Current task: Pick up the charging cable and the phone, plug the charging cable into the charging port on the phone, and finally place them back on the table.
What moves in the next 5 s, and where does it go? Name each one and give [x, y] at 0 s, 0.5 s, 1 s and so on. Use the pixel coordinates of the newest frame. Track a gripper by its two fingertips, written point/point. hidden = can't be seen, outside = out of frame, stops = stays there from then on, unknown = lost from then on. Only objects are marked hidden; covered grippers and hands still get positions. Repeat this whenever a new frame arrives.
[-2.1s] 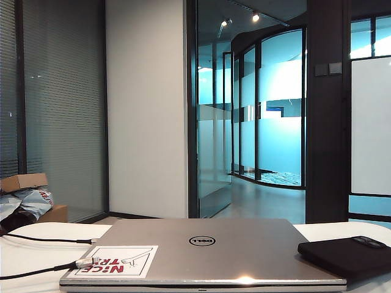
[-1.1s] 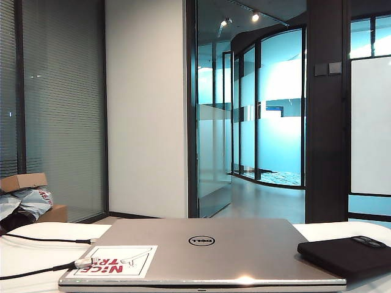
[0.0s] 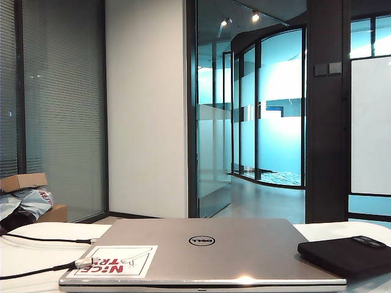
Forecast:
robot's left gripper: outside [45, 42]/[48, 42] [51, 94]/[54, 94] [49, 188]/[63, 195] [43, 189]/[54, 222] [44, 205]/[50, 241] [33, 240]/[35, 282] [27, 261]/outside [67, 212]/[79, 250] [75, 207]/[89, 244] [66, 204]/[78, 240]

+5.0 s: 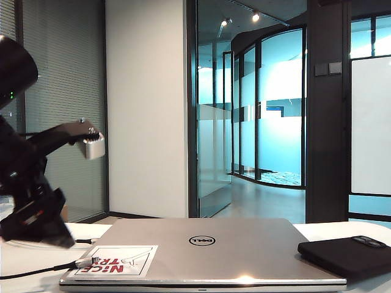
black charging cable with silver plug: [56, 269] [56, 269] [56, 268] [54, 266] [53, 265] [53, 265] [53, 265] [54, 256] [58, 224] [65, 162] [75, 143]
robot's left gripper: [64, 206]/[76, 242] [54, 227]/[62, 266] [62, 226]/[72, 266] [44, 228]/[53, 267] [49, 229]/[57, 269] [48, 239]/[56, 280] [52, 240]/[61, 281] [60, 252]/[65, 278] [84, 236]/[85, 239] [98, 133]/[101, 134] [130, 109]/[134, 108]

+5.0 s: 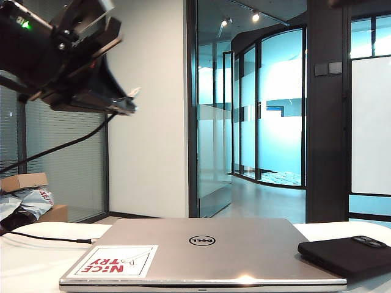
black charging cable with silver plug: [76, 142] [86, 142] [86, 142] [86, 142] [86, 142] [86, 142] [86, 142] [86, 142] [86, 143] [86, 145] [86, 146]
black phone: [349, 258] [349, 258] [349, 258] [349, 258] [349, 258] [349, 258] [347, 256] [346, 255] [344, 251] [339, 237] [340, 221]
robot's left gripper: [132, 109]/[136, 108] [149, 107]/[153, 106] [149, 109]/[153, 107] [149, 109]/[153, 107] [149, 109]/[153, 107] [149, 108]/[153, 107] [149, 108]/[153, 107] [149, 108]/[153, 107] [149, 108]/[153, 107] [148, 111]/[152, 110] [147, 115]/[150, 114]
robot's right gripper: [336, 0]/[338, 1] outside outside outside [376, 216]/outside [355, 228]/outside [347, 229]/[387, 290] [346, 229]/[384, 289] [362, 257]/[381, 286] [365, 249]/[370, 257] [364, 241]/[368, 248]

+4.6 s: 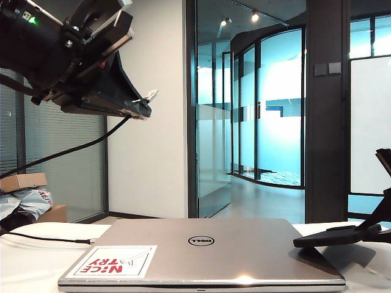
black charging cable with silver plug: [86, 145] [86, 147] [86, 148] [86, 148] [86, 148] [86, 148] [86, 148] [85, 164] [103, 208] [112, 238] [117, 248]
black phone: [338, 236] [341, 215] [354, 195] [379, 196] [384, 225] [385, 240] [385, 245] [364, 217] [290, 175] [242, 164] [225, 166]
robot's left gripper: [148, 112]/[151, 111] [147, 115]/[151, 114] [147, 116]/[150, 114] [147, 116]/[150, 114] [147, 116]/[150, 114] [147, 116]/[150, 114] [147, 116]/[150, 114] [143, 135]/[147, 134] [174, 182]/[178, 180] [192, 199]/[197, 197] [205, 208]/[210, 205]
robot's right gripper: [364, 247]/[369, 254] [363, 235]/[367, 241] [376, 186]/[381, 191] outside outside outside outside [390, 237]/outside [284, 181]/[287, 184] [236, 156]/[238, 161] [218, 161]/[221, 165]

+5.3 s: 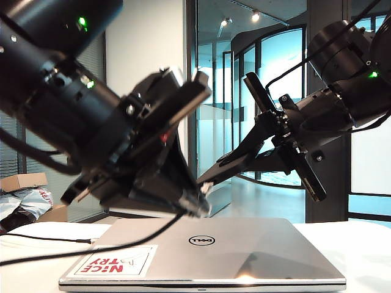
black charging cable with silver plug: [119, 247] [120, 247] [120, 247] [120, 247] [120, 248] [122, 251] [122, 251] [122, 251] [122, 252] [122, 252] [122, 255]
black phone: [224, 171] [224, 171] [224, 173] [223, 173] [224, 174] [223, 173] [223, 173] [223, 173] [223, 173] [222, 173] [225, 179]
robot's left gripper: [206, 212]/[211, 209] [212, 214]/[218, 211] [212, 214]/[218, 211] [212, 214]/[218, 211] [212, 216]/[218, 213] [215, 217]/[221, 214] [216, 216]/[221, 213] [216, 216]/[221, 213] [215, 219]/[220, 215] [214, 220]/[220, 216] [215, 222]/[220, 219]
robot's right gripper: [220, 167]/[223, 172] [219, 167]/[222, 172] [217, 171]/[220, 175] [217, 171]/[220, 176] [217, 172]/[220, 177] [217, 173]/[220, 178] [216, 172]/[219, 177] [216, 172]/[218, 177] [215, 171]/[218, 176] [215, 171]/[218, 176] [217, 178]/[220, 182]

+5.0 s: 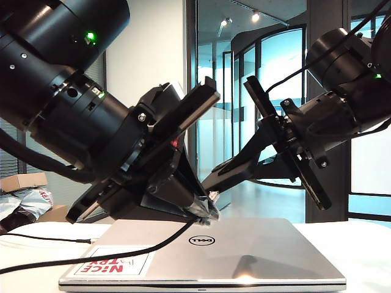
black phone: [225, 179] [225, 178] [223, 176] [225, 173] [228, 173] [223, 171] [222, 171] [222, 170] [219, 169] [223, 170] [224, 162]
robot's right gripper: [217, 177]/[220, 182] [217, 177]/[220, 182] [213, 175]/[216, 180] [222, 171]/[225, 176] [221, 172]/[224, 176] [217, 170]/[219, 174] [216, 170]/[218, 175] [214, 171]/[217, 175] [208, 168]/[211, 173] [212, 161]/[215, 166] [220, 160]/[223, 165]

